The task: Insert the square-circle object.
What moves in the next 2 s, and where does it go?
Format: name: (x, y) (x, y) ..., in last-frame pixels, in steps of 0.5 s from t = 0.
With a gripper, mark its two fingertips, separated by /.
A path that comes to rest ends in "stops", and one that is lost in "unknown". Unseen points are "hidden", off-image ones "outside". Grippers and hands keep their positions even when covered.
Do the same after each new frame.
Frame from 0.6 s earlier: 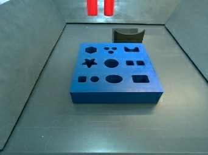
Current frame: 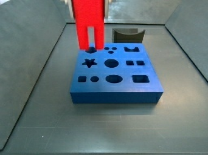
red square-circle peg: (90, 21) (87, 40) (85, 54) (85, 61) (85, 69)
robot gripper: (73, 18)/(106, 18) (72, 39)/(102, 38) (71, 54)/(100, 54) (72, 62)/(99, 62) (72, 70)/(98, 70)

